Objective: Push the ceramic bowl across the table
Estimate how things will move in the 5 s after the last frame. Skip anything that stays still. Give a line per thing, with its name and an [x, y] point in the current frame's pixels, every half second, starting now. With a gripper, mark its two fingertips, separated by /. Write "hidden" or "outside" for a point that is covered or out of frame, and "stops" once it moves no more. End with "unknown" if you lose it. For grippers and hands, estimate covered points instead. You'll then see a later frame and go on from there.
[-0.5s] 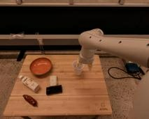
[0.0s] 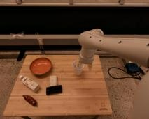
robot's right gripper: [76, 69]/[90, 70] [76, 69]/[90, 70] [76, 69]/[90, 70] [76, 69]/[90, 70] [76, 69]/[90, 70] [63, 66]/[77, 66] [46, 64]/[60, 62] [34, 64]/[48, 61] [35, 65]/[48, 61] [35, 68]/[47, 64] [35, 67]/[48, 64]

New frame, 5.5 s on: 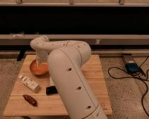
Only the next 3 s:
orange ceramic bowl: [41, 67] [41, 67] [43, 68] [50, 69] [56, 71] [58, 71] [58, 71]
black brush with white handle: [54, 86] [54, 86] [54, 86] [55, 88] [57, 91] stops
robot's right gripper: [38, 69]/[49, 66] [37, 71]/[48, 68] [40, 74]/[51, 70] [47, 75]/[58, 72] [52, 76]/[64, 74] [53, 75]/[65, 74] [49, 69]/[61, 69]

